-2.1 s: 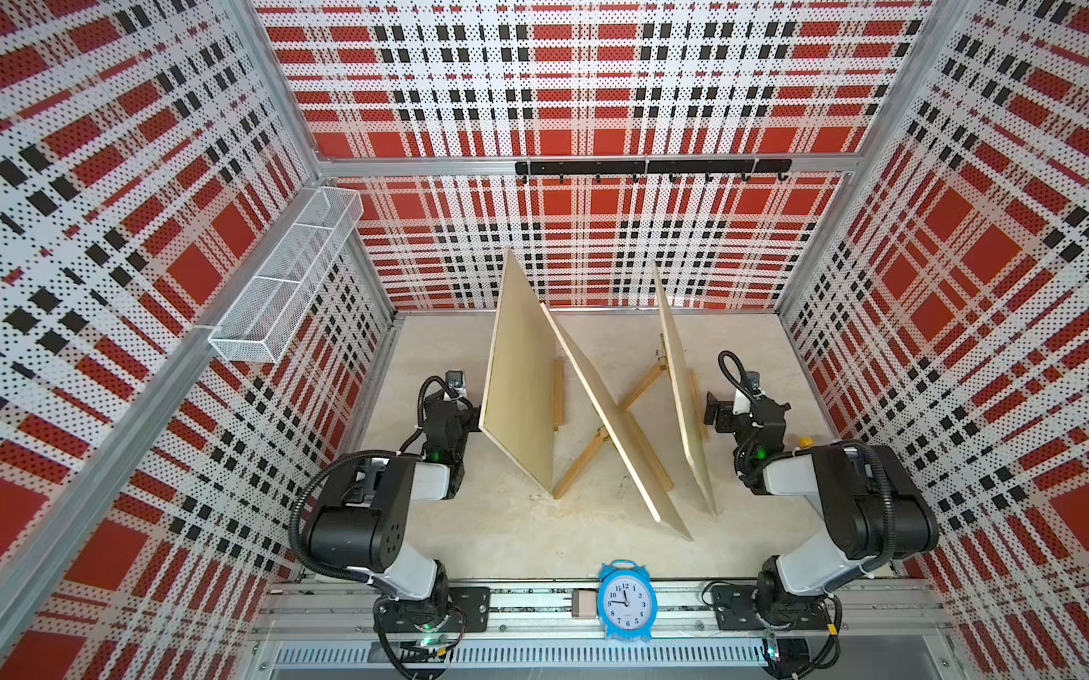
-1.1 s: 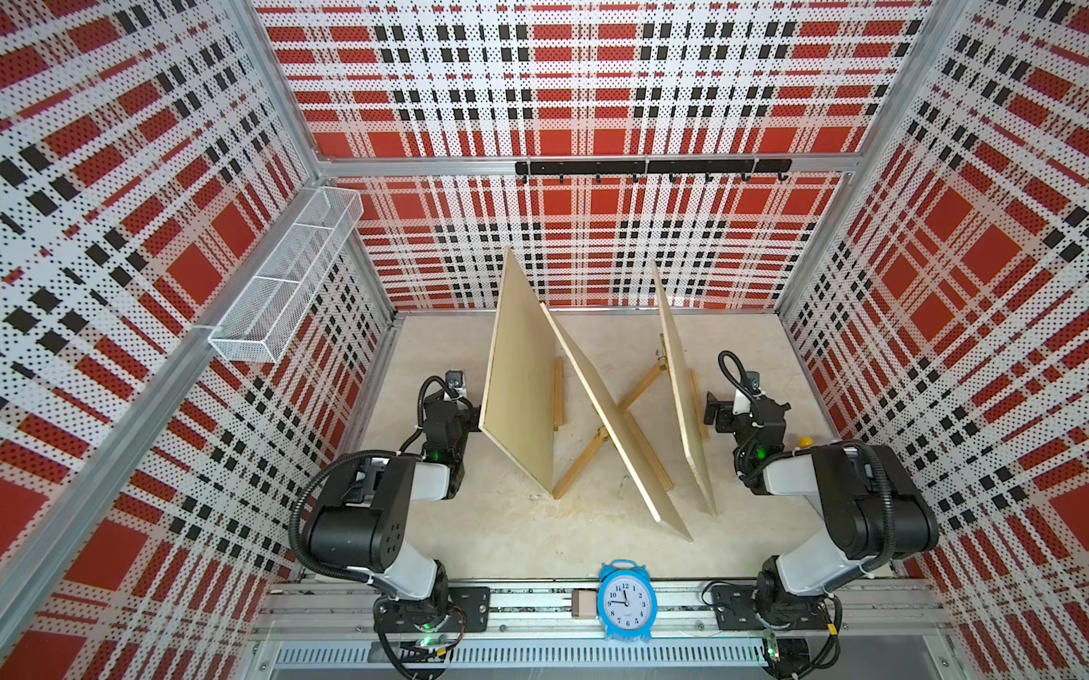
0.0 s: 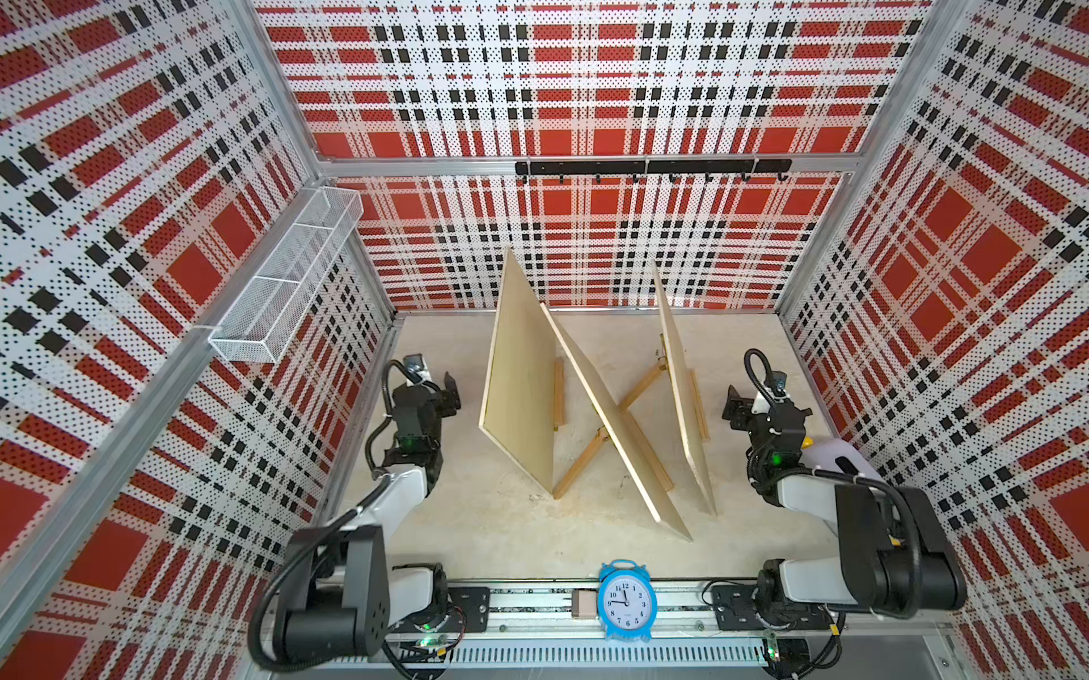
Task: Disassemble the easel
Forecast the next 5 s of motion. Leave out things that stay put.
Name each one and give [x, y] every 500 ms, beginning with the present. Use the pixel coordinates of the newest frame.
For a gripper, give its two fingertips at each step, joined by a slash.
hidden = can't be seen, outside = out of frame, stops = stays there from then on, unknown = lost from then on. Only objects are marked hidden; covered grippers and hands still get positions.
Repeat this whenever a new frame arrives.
light plywood board: [521, 377] [521, 377] [521, 377] [521, 377] [521, 377] [521, 377] [521, 378] [523, 380] [514, 380] [486, 376] [444, 405]
robot's left gripper: [413, 381]/[446, 375] [360, 328]/[410, 320] [390, 344]/[444, 330] [449, 329]/[495, 319] [487, 330]/[519, 327] [494, 332]/[516, 331] [501, 334]/[512, 334] [515, 330]/[519, 329] [504, 333]/[508, 333] [476, 331]/[480, 330] [387, 349]/[392, 347]
robot's right gripper: [730, 388]/[767, 392] [744, 359]/[783, 365] [721, 329]/[753, 337] [703, 346]/[733, 353] [691, 347]/[719, 353] [683, 340]/[710, 347] [680, 337]/[707, 343] [679, 336]/[705, 342] [675, 338]/[701, 344] [669, 343]/[695, 347] [677, 348]/[704, 350]

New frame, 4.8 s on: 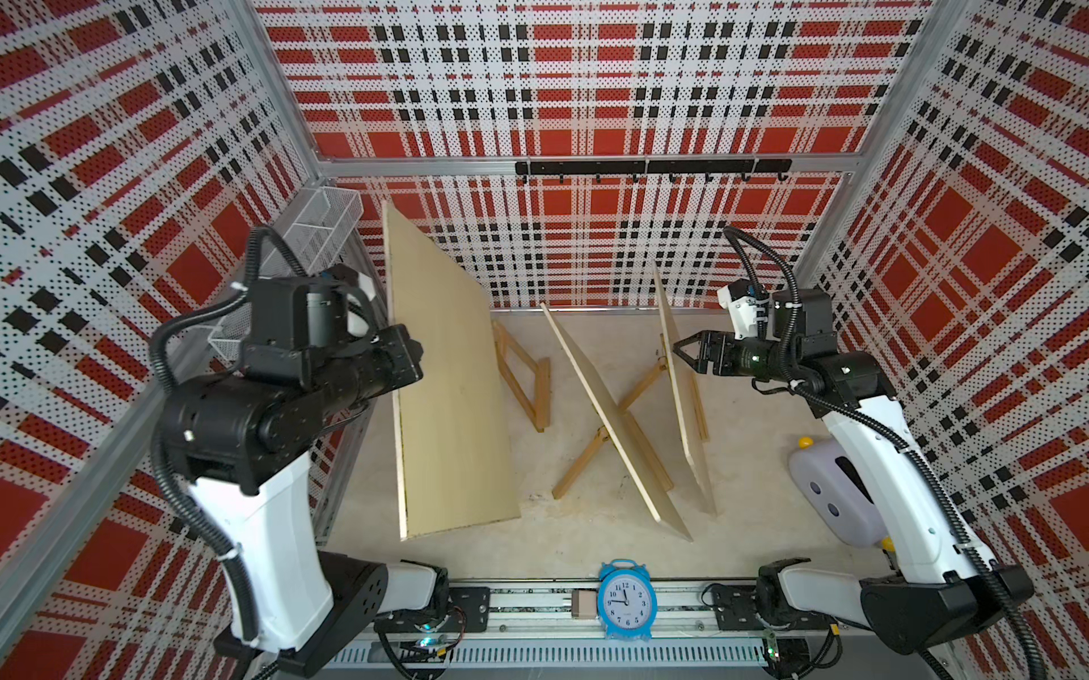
light plywood board: [447, 393] [439, 424] [444, 446] [442, 413] [438, 408] [436, 408] [436, 408] [438, 408] [438, 407] [434, 405] [429, 408]
robot's left gripper: [416, 348]/[421, 346] [402, 370]/[407, 368] [430, 392]/[434, 391] [430, 370]/[434, 369] [421, 369]/[425, 368] [417, 371]/[420, 370] [421, 370]/[425, 369] [426, 369]/[430, 368] [424, 370]/[427, 369] [417, 372]/[421, 371] [389, 376]/[403, 374]
robot's right gripper: [675, 347]/[702, 349] [678, 355]/[705, 358] [675, 358]/[702, 361] [662, 358]/[689, 362] [660, 354]/[687, 358] [655, 348]/[682, 349] [582, 327]/[605, 304] [482, 369]/[497, 351] [481, 368]/[500, 349] [488, 366]/[507, 346] [493, 364]/[512, 343]

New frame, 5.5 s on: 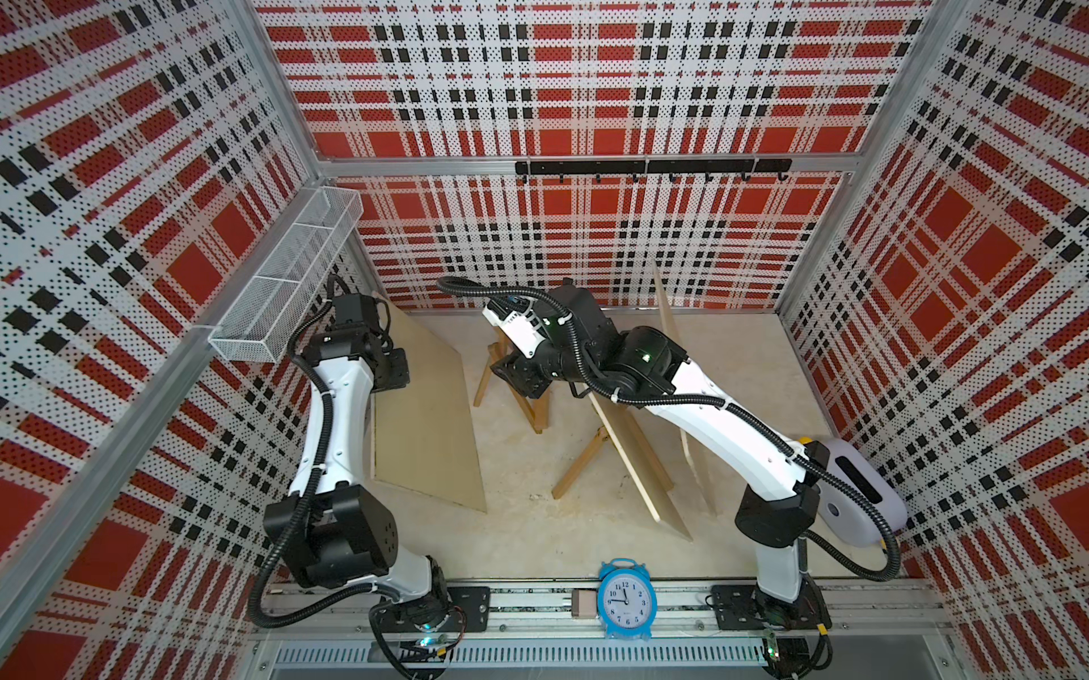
light plywood board: [424, 410] [421, 418] [425, 441] [429, 454] stops
small wooden easel: [519, 376] [520, 376] [522, 376] [522, 376] [522, 376] [522, 376] [522, 376] [522, 375] [521, 373] [497, 363] [497, 380]
robot's left gripper: [379, 383]/[398, 379] [370, 395]/[397, 391] [354, 406]/[390, 403] [378, 424]/[388, 420] [451, 389]/[464, 385] [483, 360]/[501, 354] [488, 342]/[507, 336] [492, 347]/[507, 344] [500, 345]/[506, 344] [477, 345]/[483, 342] [445, 334]/[451, 333]
robot's right gripper: [492, 370]/[512, 348] [497, 372]/[517, 351] [499, 375]/[518, 353] [505, 380]/[524, 358] [542, 355]/[561, 336] [549, 352]/[568, 335] [553, 349]/[572, 332] [556, 346]/[575, 330] [558, 345]/[577, 330] [555, 348]/[573, 333] [537, 365]/[549, 347]

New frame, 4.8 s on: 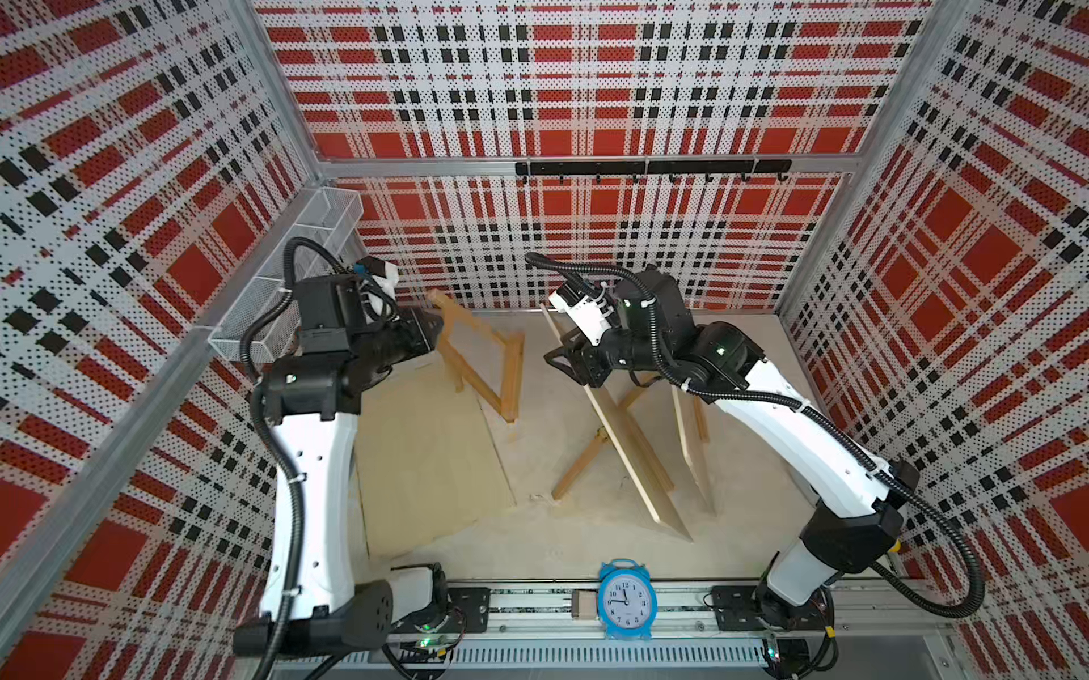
small wooden easel: [480, 355] [508, 401] [514, 414] [515, 413] [517, 416] [526, 423] [531, 403] [527, 376] [533, 347] [541, 318] [735, 201]
robot's left gripper: [437, 323]/[443, 321] [454, 355]/[459, 354] [457, 358]/[462, 357] [457, 357]/[463, 356] [459, 361]/[464, 360] [454, 357]/[466, 355] [416, 346]/[428, 343] [455, 375]/[463, 370] [517, 371]/[525, 369] [462, 350]/[478, 341] [403, 331]/[423, 318]
robot's right gripper: [546, 358]/[561, 341] [539, 368]/[548, 347] [522, 401]/[529, 378] [519, 397]/[527, 376] [516, 395]/[526, 373] [520, 393]/[524, 384] [532, 370]/[537, 361] [532, 347]/[537, 339] [513, 333]/[519, 326] [540, 292]/[546, 286] [746, 194]/[755, 193]

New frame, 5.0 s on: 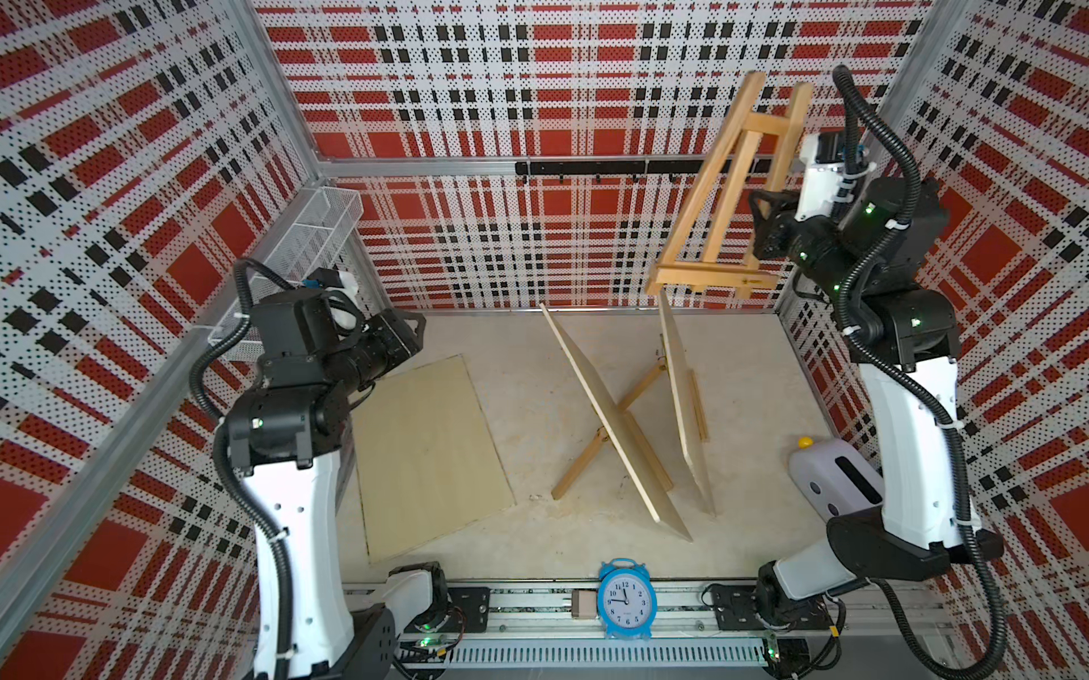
small wooden easel: [735, 201] [760, 274] [761, 324] [755, 340] [743, 340] [733, 343] [738, 357] [744, 368] stops
robot's left gripper: [403, 331]/[423, 318] [417, 287]/[434, 276] [422, 280]/[439, 268] [438, 281]/[454, 270] [425, 301]/[441, 290] [419, 306]/[436, 294] [420, 309]/[438, 297] [423, 313]/[441, 301] [416, 337]/[434, 324] [387, 400]/[400, 389] [362, 462]/[380, 442]
robot's right gripper: [746, 194]/[756, 193] [782, 277]/[792, 278] [790, 325]/[799, 323] [782, 331]/[790, 328] [770, 337]/[777, 335] [749, 336]/[756, 334] [762, 351]/[768, 350] [754, 361]/[761, 360] [751, 362]/[765, 361] [758, 320]/[774, 322] [722, 329]/[738, 330]

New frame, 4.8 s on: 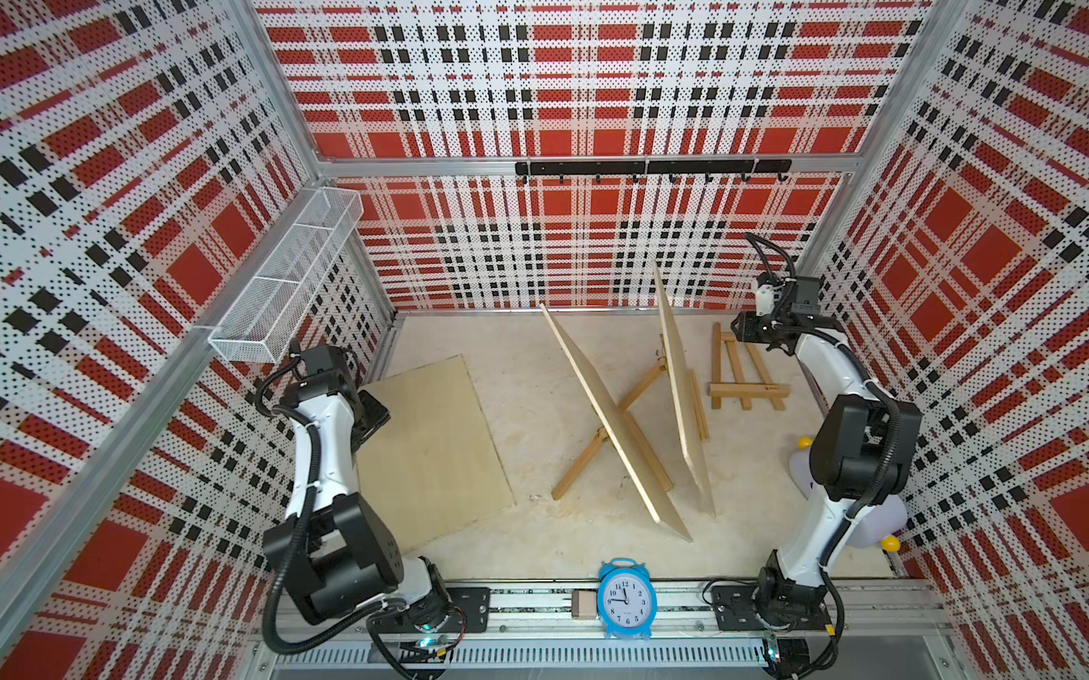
robot's left gripper: [357, 443]/[376, 424] [359, 468]/[380, 444] [348, 469]/[373, 448] [355, 463]/[378, 443] [372, 432]/[394, 417] [390, 411]/[412, 397] [407, 400]/[427, 385] [441, 384]/[465, 374] [448, 522]/[473, 509] [466, 550]/[483, 539] [459, 534]/[475, 524]

